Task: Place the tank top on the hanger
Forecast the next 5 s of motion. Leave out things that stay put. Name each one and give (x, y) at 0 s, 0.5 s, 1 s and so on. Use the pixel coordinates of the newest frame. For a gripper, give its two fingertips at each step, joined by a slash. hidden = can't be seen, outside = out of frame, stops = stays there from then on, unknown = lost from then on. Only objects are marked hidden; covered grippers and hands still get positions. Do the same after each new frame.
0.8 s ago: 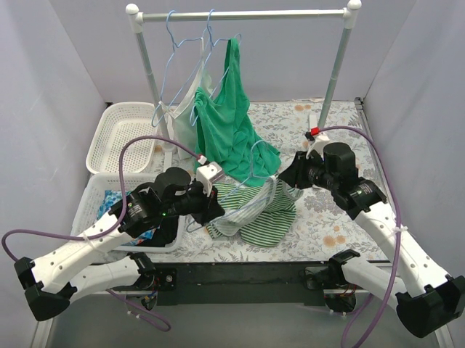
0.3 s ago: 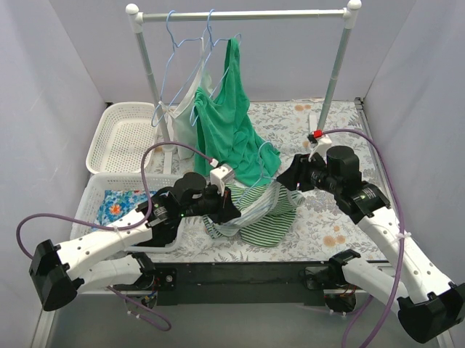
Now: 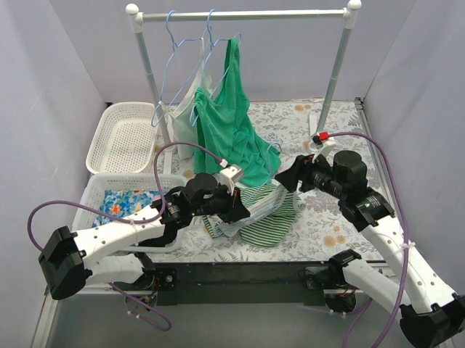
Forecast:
green and white striped tank top: (255, 214) (255, 214) (255, 214) (255, 214) (255, 214) (256, 213) (254, 212) (253, 208) (251, 204) (252, 191) (255, 182)
light blue wire hanger: (260, 196) (266, 197) (270, 195) (273, 195) (273, 195) (275, 192) (279, 187) (276, 176) (267, 160) (267, 130) (269, 119)
robot's left gripper: (249, 213)/(250, 214) (253, 216)/(254, 217) (240, 203)/(252, 209) (212, 215)/(222, 215) (216, 228)/(228, 229) (223, 225)/(224, 225) (219, 212)/(221, 212) (225, 196)/(227, 196) (227, 182)/(228, 182) (221, 138)/(237, 139) (184, 98)/(202, 104)
robot's right gripper: (276, 175)/(289, 171) (261, 175)/(273, 172) (273, 173)/(274, 173) (277, 171)/(277, 171) (277, 173)/(277, 172) (281, 171)/(282, 171) (287, 165)/(288, 164) (288, 160)/(289, 160) (277, 134)/(278, 134) (261, 113)/(262, 113) (276, 59)/(278, 58)

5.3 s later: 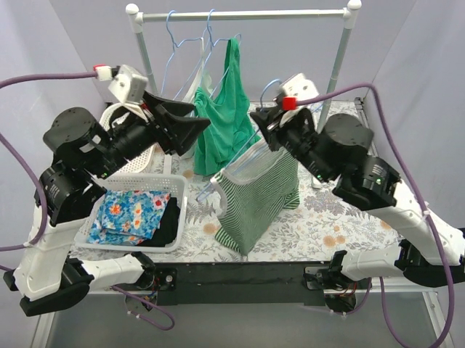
green and white striped tank top: (256, 191) (256, 202) (256, 202) (256, 202) (255, 195) (254, 170) (259, 134) (257, 124) (258, 133) (254, 133) (254, 133)
light blue wire hanger: (262, 141) (256, 154) (254, 154) (252, 154) (250, 141) (249, 110) (251, 71) (247, 61) (250, 72) (245, 68) (245, 67)
robot's left gripper: (196, 106)/(211, 118) (221, 170)/(230, 180) (220, 189)/(229, 200) (225, 191)/(227, 193) (227, 181)/(229, 182) (233, 149)/(235, 150) (238, 103)/(241, 104) (236, 100)/(238, 100) (228, 108)/(244, 112) (210, 110)/(239, 119) (223, 188)/(245, 198)
robot's right gripper: (253, 110)/(254, 110) (245, 129)/(246, 128) (246, 127)/(247, 126) (245, 130)/(246, 130) (244, 149)/(267, 135) (267, 171)/(290, 162) (248, 202)/(267, 193) (246, 203)/(265, 194) (245, 204)/(264, 195) (248, 200)/(268, 192) (257, 199)/(278, 195)

